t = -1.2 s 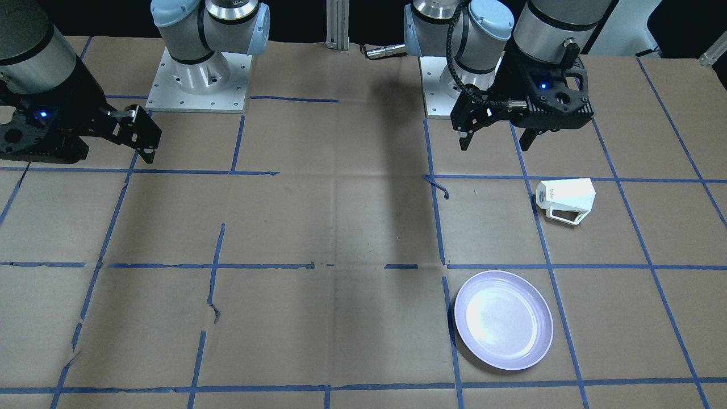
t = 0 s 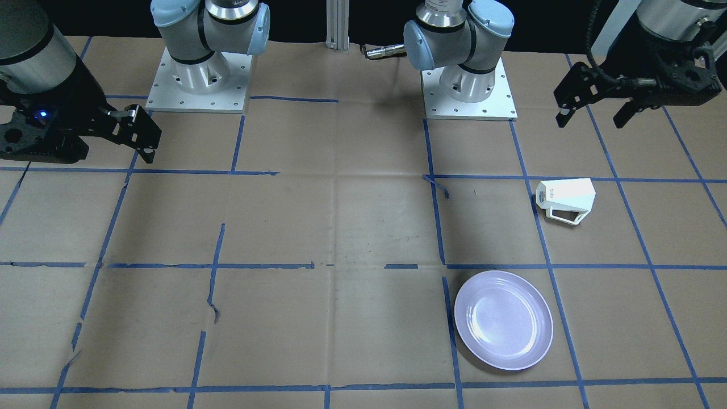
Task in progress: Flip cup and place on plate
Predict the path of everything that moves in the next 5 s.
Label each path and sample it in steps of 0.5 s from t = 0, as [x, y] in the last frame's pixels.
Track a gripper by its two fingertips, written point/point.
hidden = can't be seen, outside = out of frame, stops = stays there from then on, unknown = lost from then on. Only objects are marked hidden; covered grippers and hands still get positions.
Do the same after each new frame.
white faceted cup: [566, 199] [566, 199] [566, 199] [566, 199] [566, 199] [566, 199] [566, 199] [567, 199] [574, 197] [581, 196] [579, 208]
robot's left gripper: [615, 125]/[562, 125] [690, 109]/[641, 101] [709, 109]/[667, 98] [672, 138]/[641, 123] [648, 177]/[626, 159] [628, 200]/[614, 179] [591, 201]/[585, 179] [573, 198]/[570, 179] [573, 194]/[572, 189] [586, 184]/[585, 182] [581, 189]/[579, 187]

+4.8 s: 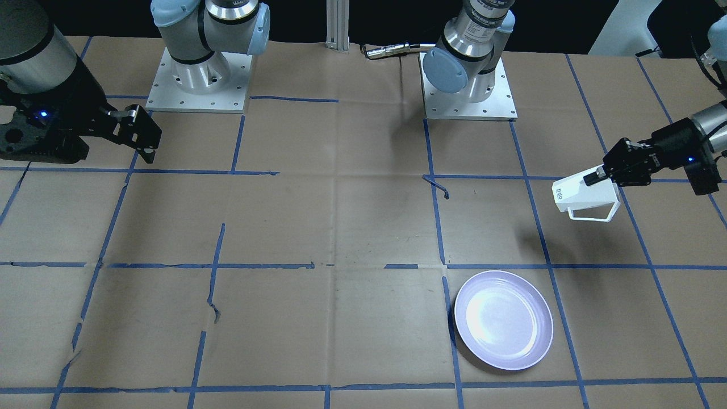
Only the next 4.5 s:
white faceted cup: [585, 195] [568, 231] [550, 267] [535, 288] [522, 295] [508, 301] stops
robot's left gripper: [585, 185]/[584, 183] [572, 203]/[570, 201] [544, 248]/[541, 247] [510, 288]/[507, 286] [490, 298]/[486, 296] [506, 301]/[476, 286] [522, 279]/[475, 262] [519, 232]/[465, 221] [514, 181]/[456, 173] [504, 162]/[447, 154]

